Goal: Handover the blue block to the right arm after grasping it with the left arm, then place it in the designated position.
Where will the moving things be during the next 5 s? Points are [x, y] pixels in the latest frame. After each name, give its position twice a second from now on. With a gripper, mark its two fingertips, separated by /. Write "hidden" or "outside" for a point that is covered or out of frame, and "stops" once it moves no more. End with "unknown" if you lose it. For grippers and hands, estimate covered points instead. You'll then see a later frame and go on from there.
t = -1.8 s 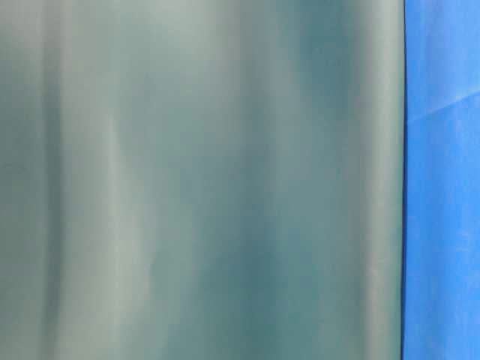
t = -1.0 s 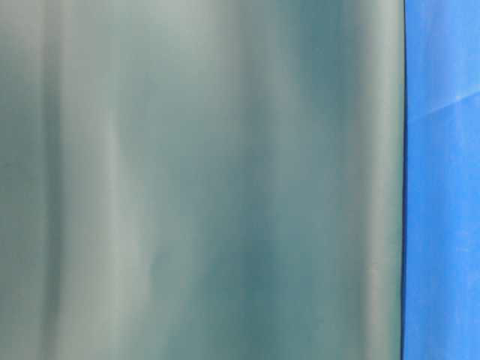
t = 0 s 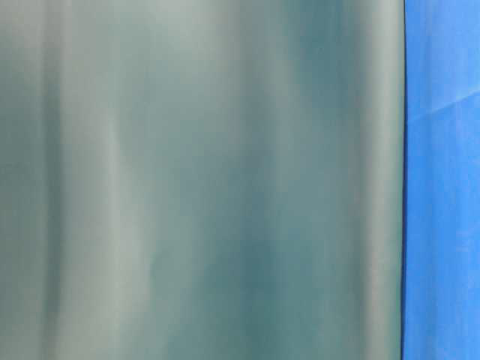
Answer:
left gripper: outside [133, 309]/[159, 286] [142, 165]/[164, 169] [196, 162]/[212, 169] [254, 169]/[259, 173] [292, 189]/[287, 181] [291, 187]/[286, 178] [291, 187]/[286, 178] [424, 188]/[423, 183] [478, 198]/[478, 191] [478, 206]/[478, 198]

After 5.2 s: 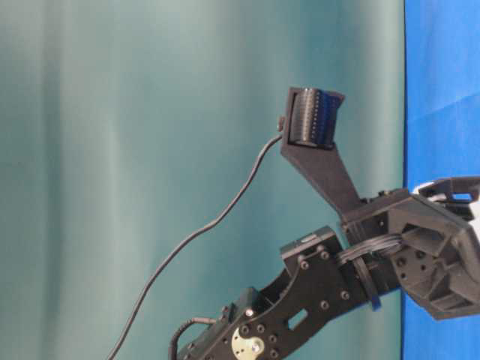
blue block: hidden hidden hidden [458, 175] [359, 181] [260, 187] [203, 199] [174, 215] [144, 232] [113, 278] [112, 278]
left gripper: [478, 208]/[478, 200] [478, 208]/[478, 202] [478, 204]/[478, 199] [462, 192]/[461, 187] [371, 192]/[369, 185] [280, 191]/[276, 183] [223, 199]/[222, 193] [188, 211]/[194, 211] [153, 223]/[165, 230] [117, 268]/[139, 270] [115, 268]/[138, 270]

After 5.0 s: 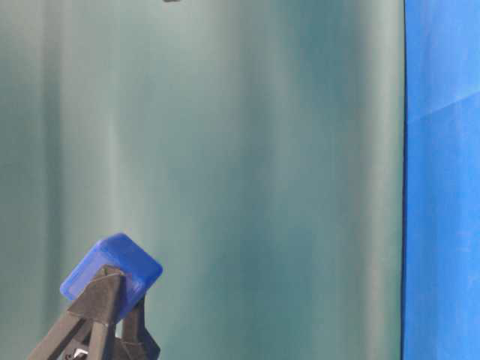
right gripper: outside outside outside outside outside outside [95, 58]/[179, 40] [83, 163]/[166, 146] [75, 275]/[163, 261] [74, 290]/[163, 280] [76, 289]/[165, 280]

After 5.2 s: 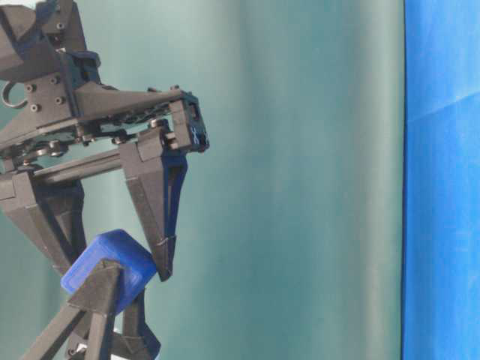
blue block: [109, 273] [118, 273] [124, 256] [116, 163] [110, 110] [110, 100] [110, 90] stops
left gripper: [112, 261]/[137, 265] [112, 264]/[138, 262] [111, 265]/[142, 260] [106, 291]/[139, 276] [103, 307]/[137, 287] [103, 310]/[137, 290] [104, 314]/[137, 293] stops
right gripper: [77, 289]/[165, 280] [81, 279]/[173, 276] [88, 266]/[180, 257] [91, 189]/[172, 168] [95, 135]/[162, 115] [101, 112]/[156, 102] [106, 88]/[150, 89] [118, 90]/[145, 87] [131, 98]/[141, 88] [141, 104]/[139, 89] [144, 103]/[141, 89]

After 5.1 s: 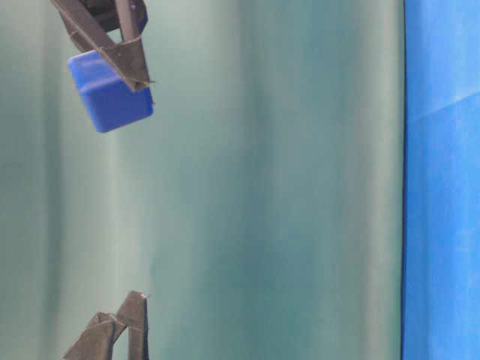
blue block: [110, 89] [189, 51] [205, 43] [205, 43] [205, 43] [228, 52] [317, 96] [424, 153] [473, 189] hidden hidden
right gripper: [144, 103]/[141, 88] [186, 50]/[222, 35] [194, 39]/[239, 25] [194, 39]/[239, 25] [194, 39]/[239, 25] [218, 47]/[264, 33] [310, 87]/[362, 75] [424, 141]/[460, 132] [476, 173]/[478, 165] [478, 188]/[478, 181] [478, 190]/[478, 181]

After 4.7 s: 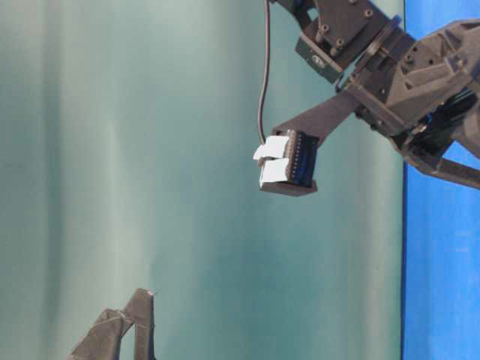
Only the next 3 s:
right gripper: [478, 191]/[478, 184] [478, 189]/[478, 180] [392, 169]/[398, 156] [303, 149]/[315, 131] [233, 123]/[240, 102] [176, 94]/[170, 69] [131, 70]/[115, 43]

